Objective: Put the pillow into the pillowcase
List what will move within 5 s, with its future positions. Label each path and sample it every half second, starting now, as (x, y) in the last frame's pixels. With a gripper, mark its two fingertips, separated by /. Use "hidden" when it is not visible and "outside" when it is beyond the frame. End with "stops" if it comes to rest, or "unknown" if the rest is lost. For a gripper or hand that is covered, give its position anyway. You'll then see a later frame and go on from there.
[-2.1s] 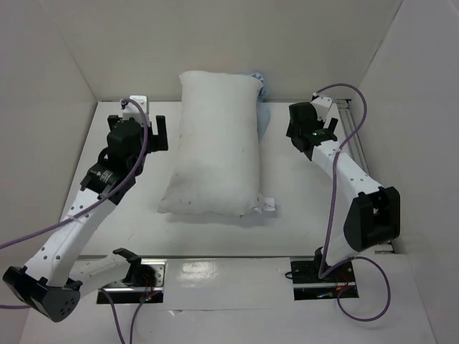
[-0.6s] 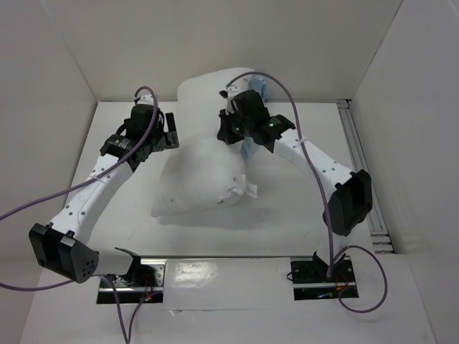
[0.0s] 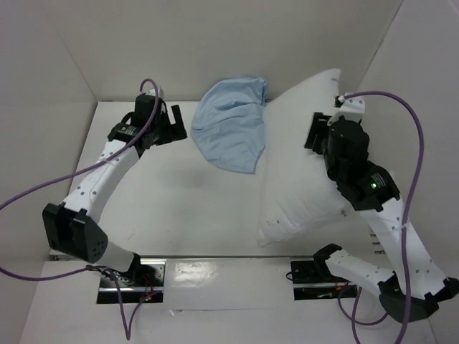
white pillow: (314, 162) (320, 170) (330, 172) (339, 174) stops
light blue pillowcase: (232, 125) (232, 125) (210, 129) (188, 133) (183, 142) (181, 132) (170, 117) (190, 178) (201, 187) (203, 188) (197, 180)
robot's left gripper: (162, 139)/(185, 133) (189, 140)/(208, 134) (203, 146)/(203, 146) (156, 113)/(156, 113) (162, 120)/(162, 120) (159, 108)/(159, 108) (137, 64)/(137, 64) (168, 119)/(177, 115) (131, 188)/(147, 175) (134, 181)/(145, 171) (132, 169)/(132, 169)
robot's right gripper: (309, 127)/(331, 130) (265, 136)/(292, 134) (248, 172)/(262, 171) (276, 172)/(288, 174) (196, 157)/(218, 153) (179, 159)/(179, 159) (220, 79)/(220, 79) (254, 131)/(270, 134) (234, 167)/(256, 165) (247, 197)/(269, 204) (223, 159)/(223, 159)

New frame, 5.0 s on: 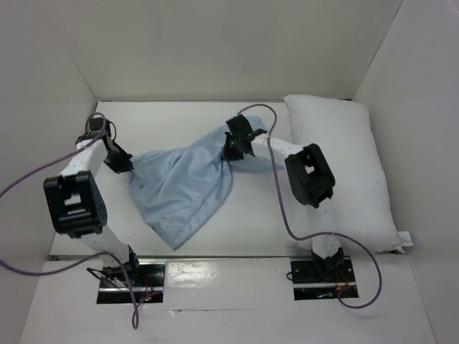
light blue pillowcase: (196, 180) (180, 169) (180, 166) (180, 165) (197, 167) (222, 168) (230, 168) (220, 160) (191, 140) (187, 145) (188, 151)
robot's left gripper: (132, 169)/(132, 169) (138, 188)/(138, 188) (139, 181)/(139, 181) (136, 171)/(136, 171) (157, 170)/(157, 170) (161, 169)/(178, 160) (177, 146)/(189, 139) (153, 110)/(153, 110) (109, 87)/(109, 87) (100, 92)/(100, 92) (115, 113)/(133, 103)
robot's right gripper: (223, 159)/(223, 159) (208, 123)/(225, 127) (193, 200)/(213, 186) (187, 215)/(195, 206) (228, 169)/(228, 169) (285, 160)/(285, 160) (284, 160)/(284, 160) (286, 151)/(286, 151) (272, 124)/(272, 124) (276, 117)/(276, 117) (251, 122)/(271, 121)

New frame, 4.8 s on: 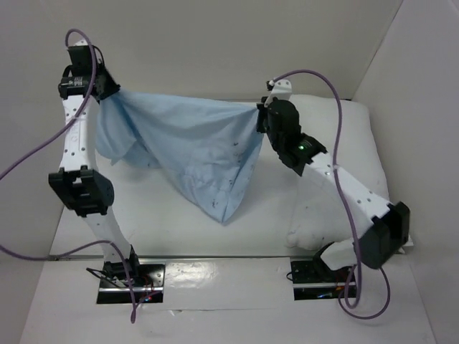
light blue pillowcase: (186, 145) (191, 156) (190, 156) (189, 156) (189, 157) (186, 159) (187, 163) (189, 170) (191, 178) (185, 174) (165, 160)
robot's left gripper: (109, 90)/(115, 87) (159, 132)/(165, 131) (224, 152)/(240, 153) (237, 154)/(248, 155) (232, 152)/(232, 152) (218, 143)/(218, 143) (215, 149)/(215, 149) (210, 154)/(210, 154) (206, 155)/(206, 155) (195, 184)/(195, 184) (176, 174)/(176, 174)
robot's right gripper: (262, 111)/(263, 111) (255, 139)/(275, 140) (268, 151)/(271, 151) (265, 155)/(277, 157) (261, 157)/(271, 159) (237, 167)/(241, 167) (261, 185)/(261, 185) (259, 168)/(260, 168) (259, 125)/(283, 128) (233, 172)/(253, 170) (220, 178)/(220, 178)

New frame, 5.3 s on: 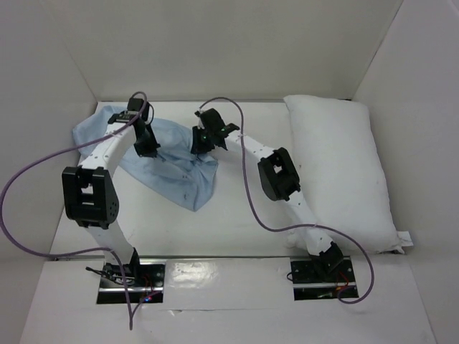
white pillow: (341, 174) (341, 174) (333, 173) (325, 172) (308, 161) (305, 163) (306, 166) (313, 171) (297, 182) (288, 184) (280, 186)
robot's left gripper: (155, 156)/(155, 156) (172, 142)/(172, 142) (174, 142)/(174, 142) (175, 142)/(175, 142) (173, 141)/(173, 141) (172, 140)/(172, 140) (170, 139)/(170, 139) (163, 126)/(163, 126) (163, 127)/(163, 127) (162, 132)/(162, 132) (160, 132)/(160, 132)
robot's right gripper: (191, 153)/(194, 153) (220, 143)/(242, 142) (287, 118)/(308, 123) (270, 132)/(270, 132) (249, 154)/(249, 154) (231, 151)/(256, 147) (239, 140)/(242, 140) (254, 147)/(254, 147) (230, 174)/(230, 174) (216, 178)/(216, 178) (218, 191)/(218, 191)

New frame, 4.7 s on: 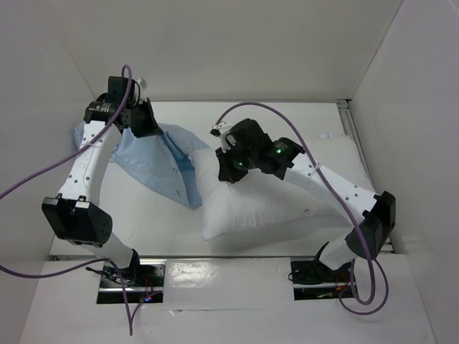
white pillow: (286, 184) (276, 187) (270, 188) (268, 179) (272, 173) (273, 174) (274, 178) (277, 181) (286, 183) (282, 188) (290, 176)
light blue pillowcase: (156, 158) (155, 158) (154, 158) (150, 152) (148, 148) (148, 147) (150, 151) (151, 155) (149, 155) (147, 160) (152, 163)
robot's left gripper: (161, 132)/(161, 132) (159, 133)/(159, 133) (156, 143)/(156, 143) (154, 147)/(154, 147) (153, 156)/(153, 156) (153, 159)/(153, 159) (151, 152)/(151, 152) (152, 152)/(152, 152) (146, 143)/(146, 143) (148, 139)/(148, 139) (147, 146)/(147, 146)
robot's right gripper: (219, 178)/(219, 178) (214, 195)/(214, 195) (199, 182)/(199, 182) (200, 149)/(200, 149) (209, 136)/(209, 136) (211, 138)/(211, 138) (207, 153)/(207, 153) (209, 168)/(209, 168) (222, 180)/(222, 180) (216, 204)/(216, 204) (230, 178)/(230, 178)

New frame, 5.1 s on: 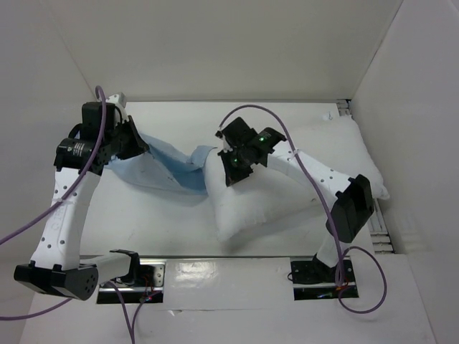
white pillow: (291, 174) (285, 181) (285, 180) (285, 180) (285, 180) (285, 180) (285, 180) (285, 180) (283, 177) (270, 173) (270, 171)
robot's left gripper: (147, 147)/(147, 147) (150, 147)/(150, 147) (149, 147)/(149, 147) (147, 147)/(147, 147) (146, 149)/(146, 149) (159, 156)/(159, 156) (167, 162)/(167, 162) (170, 152)/(170, 152) stops
robot's right gripper: (227, 184)/(227, 184) (208, 195)/(223, 183) (190, 182)/(205, 164) (183, 185)/(194, 168) (189, 158)/(189, 158) (193, 124)/(193, 124) (206, 135)/(226, 134) (203, 158)/(224, 143) (215, 171)/(215, 171) (199, 159)/(199, 159) (198, 157)/(198, 157)

